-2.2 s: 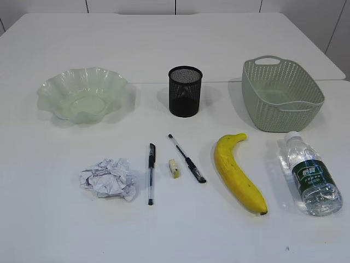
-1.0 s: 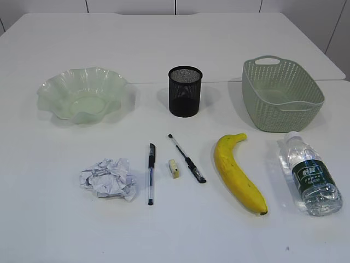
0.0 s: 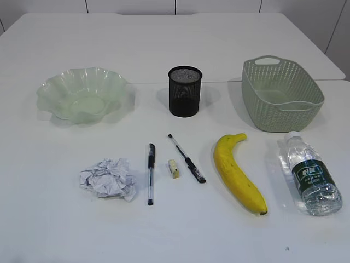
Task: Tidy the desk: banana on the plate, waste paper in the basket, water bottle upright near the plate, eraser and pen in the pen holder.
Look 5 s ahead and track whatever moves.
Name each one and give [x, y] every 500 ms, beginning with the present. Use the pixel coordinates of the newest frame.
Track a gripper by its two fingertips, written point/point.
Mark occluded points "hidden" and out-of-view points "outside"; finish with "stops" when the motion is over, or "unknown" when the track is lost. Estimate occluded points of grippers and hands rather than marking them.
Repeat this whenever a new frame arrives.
robot's right gripper: outside outside outside [346, 118]/outside [299, 97]/[333, 107] [238, 116]/[268, 122] [215, 128]/[241, 133] [219, 140]/[246, 145] [212, 146]/[238, 153] [211, 153]/[237, 161] [216, 153]/[230, 157]

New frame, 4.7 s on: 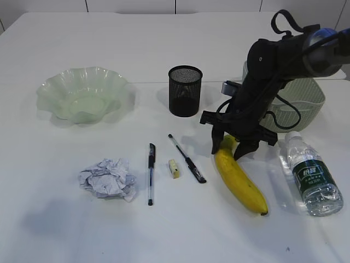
yellow banana: [235, 175] [234, 175] [239, 166] [244, 157] [241, 147] [230, 137] [219, 127] [193, 112] [166, 98] [138, 83] [137, 80]
robot's left gripper: outside outside outside outside outside outside outside outside outside [43, 59]/[49, 49] [112, 78]/[122, 72]
robot's right gripper: [214, 152]/[233, 158] [217, 153]/[228, 157] [217, 156]/[228, 159] [218, 140]/[229, 142] [227, 132]/[240, 134] [219, 123]/[230, 127] [194, 89]/[205, 94] [146, 78]/[157, 83] [122, 28]/[133, 39] [115, 24]/[126, 36] [113, 20]/[125, 31]

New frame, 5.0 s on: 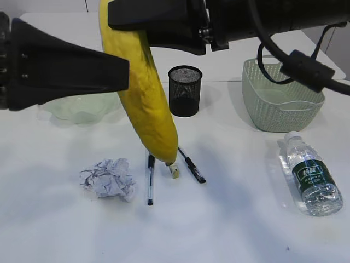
yellow banana: [137, 79] [137, 79] [136, 78] [137, 78] [136, 76] [131, 72] [114, 62] [68, 50] [39, 52] [21, 50] [39, 41]
robot's left gripper: [114, 75]/[124, 68] [126, 61]/[136, 47] [148, 78]/[160, 68] [152, 73]/[158, 69] [152, 72]/[158, 70] [145, 68]/[152, 67] [132, 61]/[141, 60] [73, 43]/[83, 42] [46, 52]/[59, 53] [13, 51]/[28, 52] [34, 47]/[48, 49]
robot's right gripper: [113, 20]/[125, 31] [113, 19]/[125, 30] [113, 18]/[125, 29] [114, 19]/[125, 30] [112, 18]/[127, 31] [113, 26]/[132, 41] [115, 29]/[134, 43] [132, 45]/[151, 55] [210, 133]/[230, 129] [264, 137]/[287, 130] [265, 137]/[288, 130]

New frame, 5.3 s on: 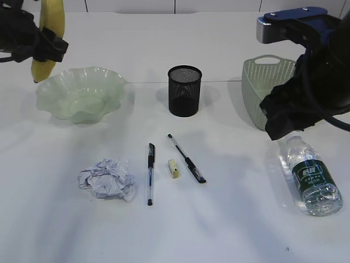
yellow banana: [49, 36] [71, 53] [89, 69] [88, 76] [87, 79] [88, 82] [90, 89] stops
robot's left gripper: [49, 39]/[62, 45] [71, 55]/[79, 65] [78, 70]/[83, 81] [79, 77]/[82, 88] [79, 77]/[81, 89] [78, 75]/[81, 89] [78, 73]/[81, 89] [74, 58]/[82, 73] [75, 54]/[83, 65] [61, 84]/[72, 92] [53, 104]/[70, 110]
robot's right gripper: [272, 136]/[294, 127] [273, 134]/[295, 126] [273, 132]/[295, 124] [271, 129]/[293, 120] [270, 128]/[292, 119] [269, 127]/[292, 118] [269, 127]/[292, 118] [269, 127]/[292, 118] [269, 127]/[292, 118] [273, 131]/[295, 122] [271, 137]/[294, 129]

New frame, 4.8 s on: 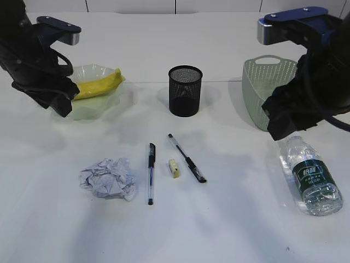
crumpled white paper: [108, 179] [108, 179] [108, 179] [108, 179] [108, 179] [108, 179] [106, 180] [103, 181] [101, 171] [100, 154] [98, 129]
robot's left gripper: [58, 104]/[72, 110] [39, 125]/[62, 130] [55, 137]/[79, 134] [81, 150]/[102, 135] [89, 163]/[107, 144] [96, 172]/[111, 152] [100, 178]/[111, 163] [104, 172]/[107, 169] [104, 155]/[104, 155] [103, 144]/[103, 143] [95, 113]/[95, 113]
robot's right gripper: [275, 135]/[297, 126] [264, 140]/[286, 133] [263, 140]/[286, 134] [263, 140]/[286, 134] [262, 139]/[285, 132] [261, 138]/[284, 131] [260, 137]/[283, 131] [260, 136]/[283, 130] [260, 136]/[283, 130] [260, 136]/[282, 130] [268, 129]/[292, 122]

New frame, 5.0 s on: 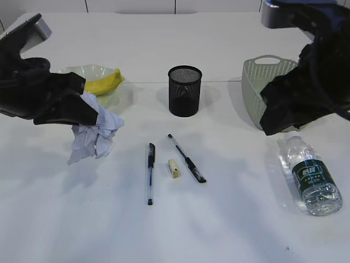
crumpled white paper: [95, 129] [128, 129] [139, 94] [147, 96] [155, 98] [160, 99] [159, 100] [160, 101] [164, 100] [166, 104] [165, 105]
robot's left gripper: [95, 115]/[95, 115] [129, 120]/[129, 120] [137, 85]/[138, 85] [152, 84]/[153, 84] [154, 91]/[154, 91] [154, 91]/[154, 91] [154, 91]/[154, 92] [157, 87]/[157, 87] [155, 82]/[159, 85] [140, 62]/[166, 83] [120, 51]/[146, 69]
robot's right gripper: [266, 131]/[290, 124] [313, 116]/[339, 108] [318, 106]/[344, 99] [233, 61]/[255, 59] [160, 49]/[186, 53] [138, 46]/[168, 56] [135, 50]/[164, 60] [144, 54]/[152, 57] [147, 56]/[149, 57] [148, 57]/[150, 58] [150, 53]/[152, 54]

